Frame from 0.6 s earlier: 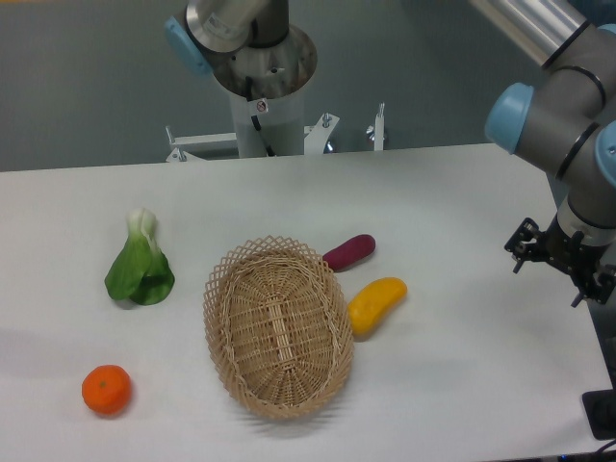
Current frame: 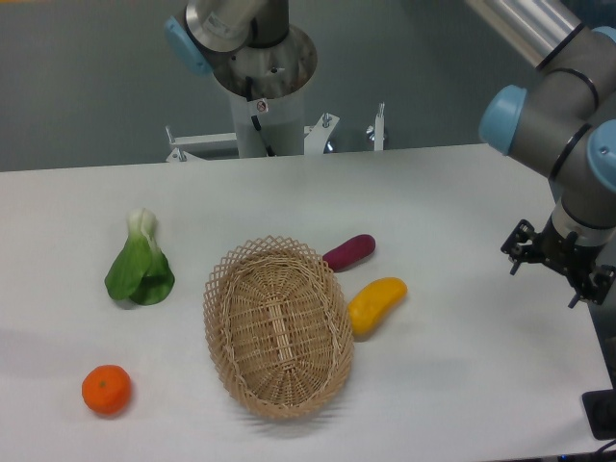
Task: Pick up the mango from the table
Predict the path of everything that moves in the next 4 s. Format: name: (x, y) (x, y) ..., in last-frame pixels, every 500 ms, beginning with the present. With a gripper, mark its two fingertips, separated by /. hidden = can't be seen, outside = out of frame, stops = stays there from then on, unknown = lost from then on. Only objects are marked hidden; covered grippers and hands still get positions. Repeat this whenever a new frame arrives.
yellow mango: (376, 305) (376, 305) (376, 305) (376, 305) (376, 305) (373, 305) (407, 306) (476, 312) (519, 314)
gripper: (573, 301)/(519, 271) (551, 295)/(495, 271) (476, 287)/(429, 260) (431, 297)/(391, 266) (409, 304)/(371, 273) (392, 296)/(383, 288) (425, 297)/(415, 290) (502, 298)/(489, 291) (541, 300)/(526, 293)

